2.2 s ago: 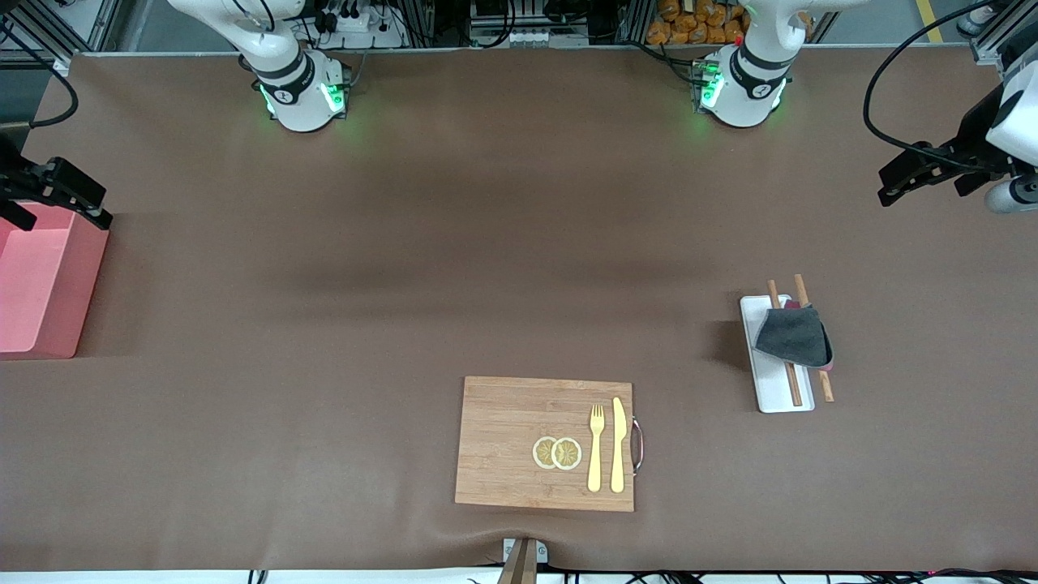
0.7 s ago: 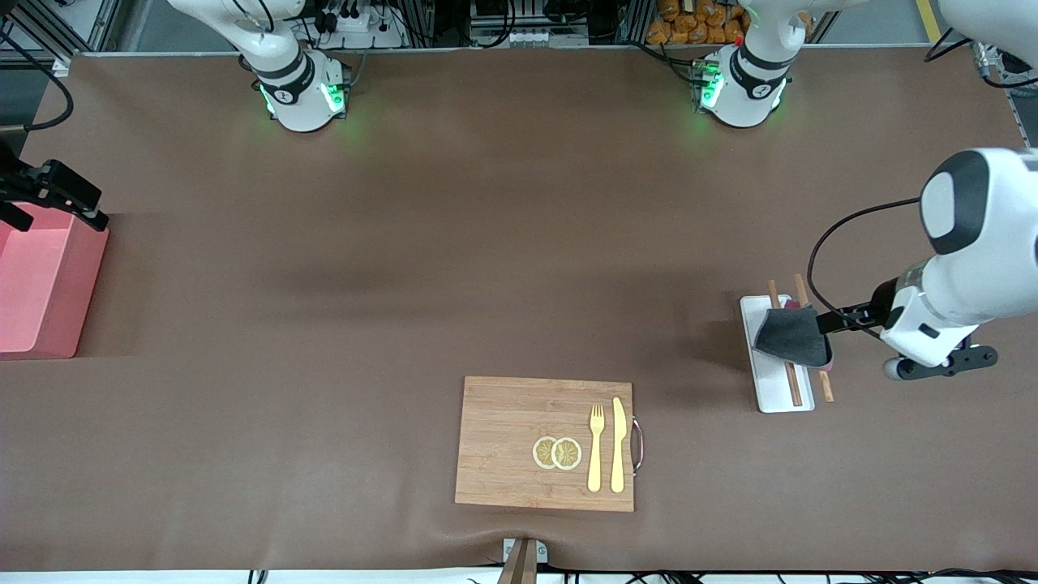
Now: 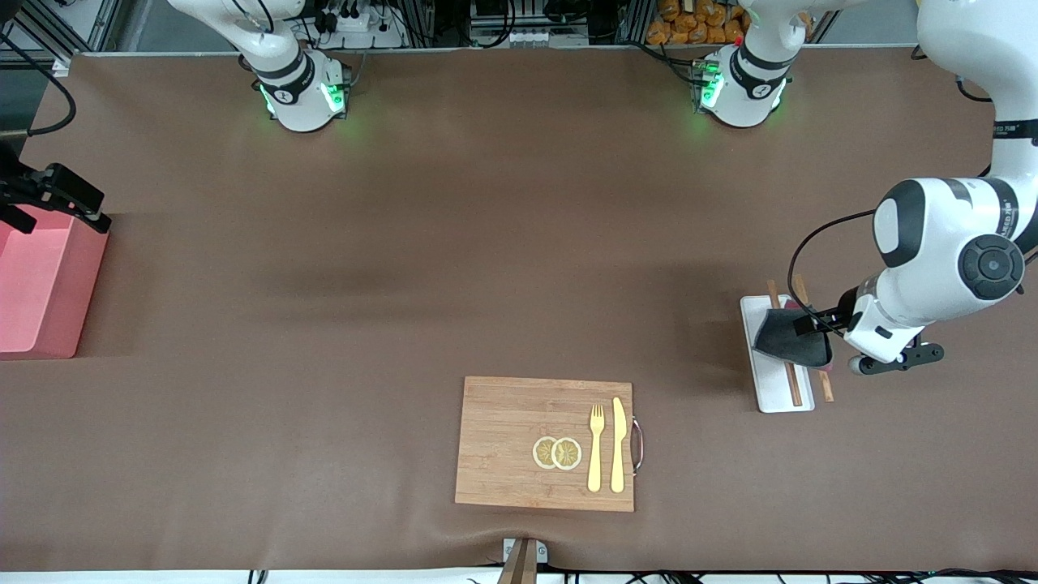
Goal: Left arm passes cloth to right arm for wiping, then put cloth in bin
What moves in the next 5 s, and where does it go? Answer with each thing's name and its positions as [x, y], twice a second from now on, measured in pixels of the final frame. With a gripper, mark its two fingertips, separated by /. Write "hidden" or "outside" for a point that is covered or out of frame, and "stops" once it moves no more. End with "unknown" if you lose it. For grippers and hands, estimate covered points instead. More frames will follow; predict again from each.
grey and pink cloth: [795, 336] [795, 336] [794, 337] [793, 339] [793, 341] [723, 328] [608, 311] [491, 296] [422, 287] [401, 284] [403, 285]
robot's left gripper: [801, 331]/[843, 322] [802, 329]/[828, 324] [804, 329]/[820, 325] [812, 328]/[813, 327] [812, 332]/[813, 331] [747, 314]/[748, 313] [603, 272]/[604, 272] [473, 264]/[474, 264] [414, 260]/[415, 260] [401, 262]/[402, 262] [401, 263]/[402, 262]
robot's right gripper: [35, 227]/[105, 227] [36, 228]/[105, 228] [38, 229]/[107, 229] [40, 231]/[109, 230] [42, 229]/[110, 229] [83, 191]/[137, 202] [193, 149]/[229, 185] [288, 181]/[317, 228] [340, 225]/[361, 275] [367, 266]/[383, 314] [397, 275]/[404, 293]

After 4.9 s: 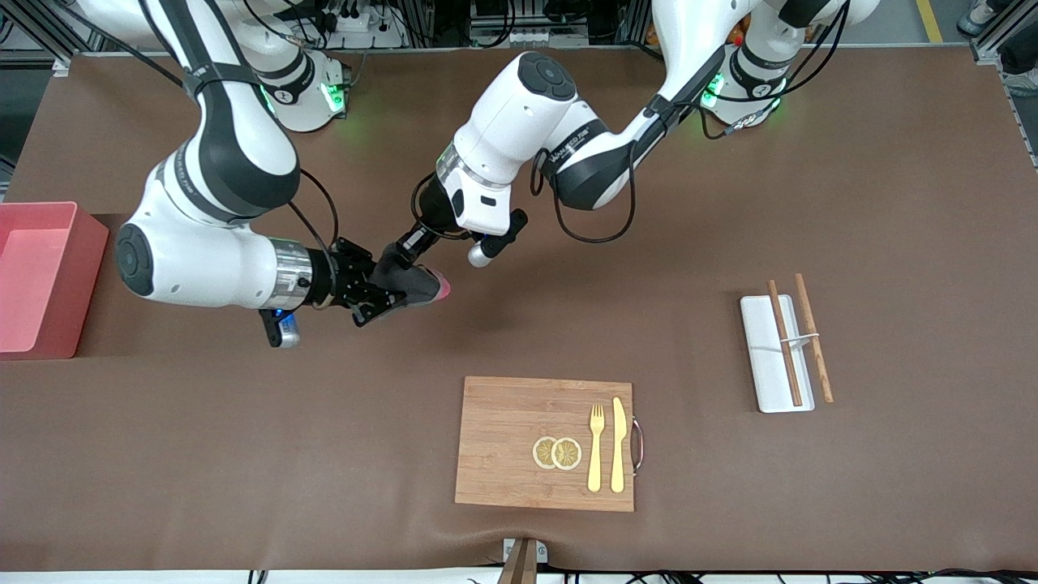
grey and pink cloth: [404, 284] [401, 294] [394, 305] [328, 331] [207, 339] [178, 348] [226, 352] [333, 336] [383, 324] [230, 328] [56, 314]
robot's left gripper: [401, 263]/[402, 262] [401, 265]/[404, 263] [408, 283]/[430, 261] [512, 305]/[547, 269] [641, 323]/[688, 295] [740, 324]/[794, 304] [816, 313]/[873, 300] [852, 284]/[915, 274] [870, 246]/[937, 237] [876, 237]/[945, 230] [881, 227]/[951, 220]
robot's right gripper: [393, 274]/[402, 297] [397, 285]/[398, 287] [386, 315]/[387, 316] [311, 348]/[312, 349] [157, 364]/[159, 364] [98, 384]/[101, 383] [222, 378]/[224, 378] [363, 348]/[364, 349] [370, 334]/[372, 335] [211, 337]/[213, 337] [1, 313]/[3, 313]

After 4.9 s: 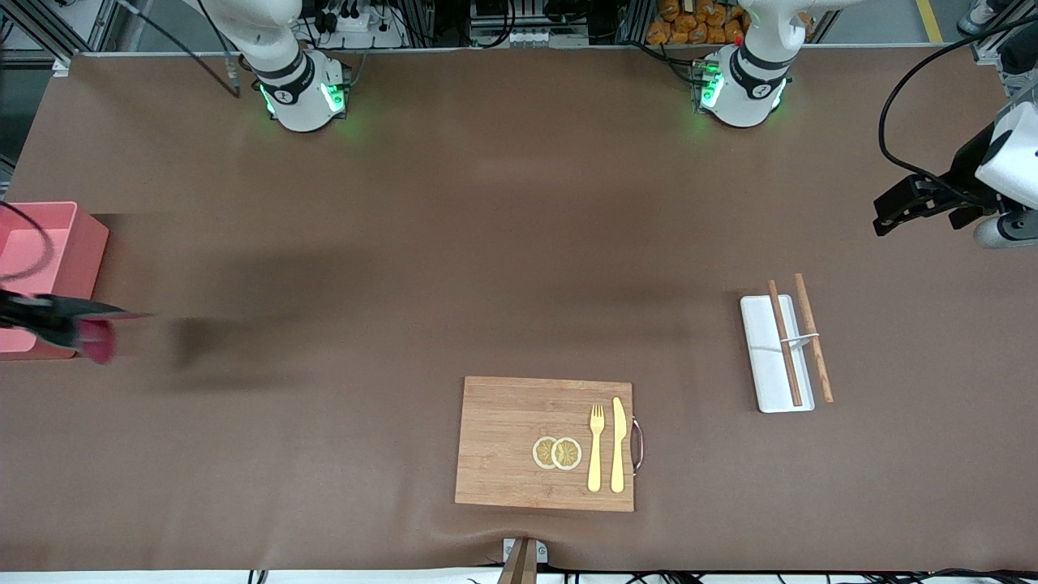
grey and pink cloth: [76, 324] [8, 287] [15, 309] stops
robot's left gripper: [880, 230]/[950, 223] [884, 223]/[954, 216] [877, 216]/[947, 210] [878, 211]/[948, 205] stops
robot's right gripper: [61, 326]/[63, 326] outside outside outside outside [16, 357]/[68, 350] [101, 347]/[150, 360] [115, 278]/[167, 297] [51, 257]/[108, 270] [42, 235]/[98, 248] [52, 238]/[109, 250]

